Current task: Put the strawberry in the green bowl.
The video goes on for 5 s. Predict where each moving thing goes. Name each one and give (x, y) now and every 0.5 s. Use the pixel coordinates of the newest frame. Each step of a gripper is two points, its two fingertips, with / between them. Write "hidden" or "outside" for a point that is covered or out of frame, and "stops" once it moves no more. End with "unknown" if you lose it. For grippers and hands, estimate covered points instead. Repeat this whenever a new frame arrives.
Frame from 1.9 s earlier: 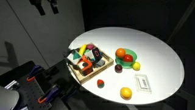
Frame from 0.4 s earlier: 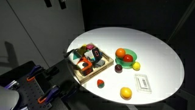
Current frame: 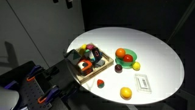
gripper: (69, 9)/(57, 4) (77, 13)/(65, 5) (84, 25)/(73, 14) (86, 30)/(75, 18) (86, 32)/(75, 20) (92, 44)/(82, 31) (100, 60)/(90, 46) (107, 68)/(96, 54) (107, 73)/(97, 59) (107, 73)/(97, 59) (106, 77)/(97, 64)

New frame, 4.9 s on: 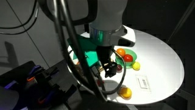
gripper: (106, 77)/(96, 63) (107, 80)/(97, 67) (106, 82)/(97, 70) (107, 85)/(98, 73) (106, 88)/(97, 77) (106, 90)/(96, 79) (107, 89)/(96, 79) (107, 88)/(96, 79) (106, 89)/(98, 82) (106, 88)/(100, 83) (107, 85)/(102, 80)

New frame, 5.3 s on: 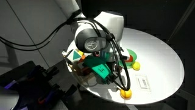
red toy strawberry: (103, 79) (106, 73) (109, 68) (115, 62) (121, 58) (126, 57) (128, 56) (128, 56) hidden hidden hidden
gripper: (108, 84)/(103, 79) (110, 79)/(104, 74) (112, 72)/(107, 67) (118, 64)/(112, 60) (125, 62)/(119, 57) (129, 60)/(123, 55) (131, 59)/(126, 55) (133, 61)/(125, 55) (134, 62)/(124, 54) (132, 62)/(122, 54) (127, 63)/(117, 54)

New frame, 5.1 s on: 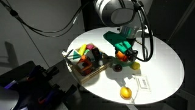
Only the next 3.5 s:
gripper: (126, 63)/(117, 54) (120, 68)/(110, 58) (109, 70)/(100, 59) (104, 69)/(96, 57) (101, 66)/(93, 54) (100, 62)/(92, 51) (99, 60)/(90, 49) (99, 60)/(90, 49)

